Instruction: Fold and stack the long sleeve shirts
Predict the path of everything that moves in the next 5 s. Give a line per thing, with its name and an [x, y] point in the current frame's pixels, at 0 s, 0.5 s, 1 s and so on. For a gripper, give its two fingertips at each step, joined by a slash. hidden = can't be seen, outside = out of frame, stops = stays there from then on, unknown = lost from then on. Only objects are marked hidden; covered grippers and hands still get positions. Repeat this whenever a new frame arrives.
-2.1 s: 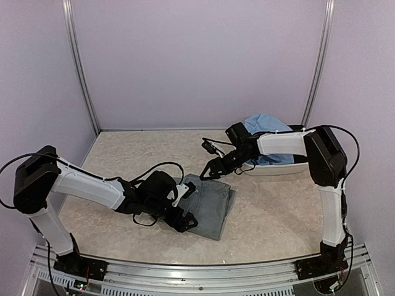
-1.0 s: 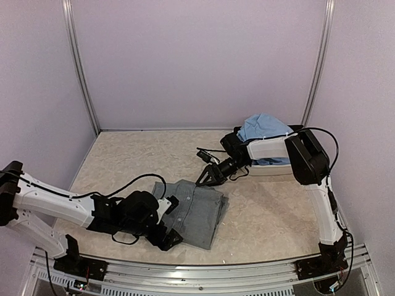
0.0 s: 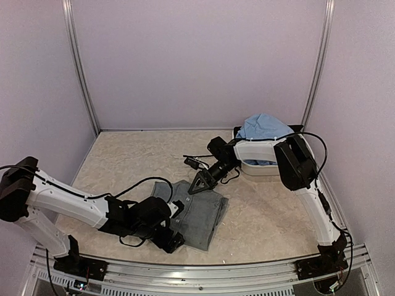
folded grey button shirt: [187, 213] [187, 214] [195, 172] [189, 158] [180, 182] [179, 193] [181, 195] [182, 195] [181, 195] [177, 193] [166, 188]
robot's left gripper: [164, 227]/[183, 242] [162, 226]/[182, 241] [153, 190]/[175, 198] [120, 159]/[141, 156] [106, 154]/[128, 149] [111, 155]/[132, 152] [123, 157]/[144, 156] [137, 193]/[156, 192] [150, 184]/[168, 182] [152, 185]/[170, 183] [133, 185]/[152, 181]
robot's right gripper: [190, 194]/[193, 195] [189, 203]/[190, 203] [196, 172]/[197, 172] [193, 140]/[194, 139] [176, 190]/[176, 188] [178, 215]/[184, 193] [184, 216]/[197, 191] [203, 184]/[220, 170] [204, 193]/[220, 181] [202, 197]/[217, 186] [187, 186]/[202, 175]

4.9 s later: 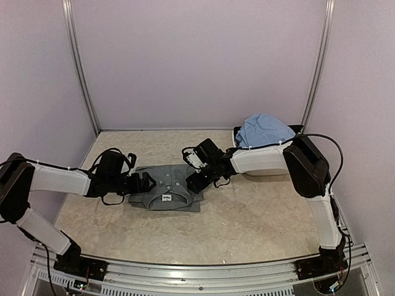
folded grey button shirt: [167, 188] [165, 187] [165, 187] [156, 185] [147, 184] [138, 183] stops
robot's left gripper: [136, 187]/[155, 183] [127, 176]/[146, 171] [167, 160]/[187, 165] [175, 187]/[195, 198] [162, 185]/[182, 198] [143, 178]/[163, 190] [140, 184]/[161, 197] [135, 150]/[158, 156] [98, 129]/[119, 123] [84, 123]/[105, 117] [80, 122]/[102, 117]
robot's right gripper: [189, 187]/[204, 176] [187, 182]/[201, 171] [208, 172]/[226, 161] [233, 178]/[252, 169] [231, 183]/[250, 174] [229, 185]/[248, 176] [229, 185]/[247, 175] [232, 175]/[253, 165] [261, 138]/[286, 132] [276, 127]/[302, 121] [276, 129]/[302, 123]

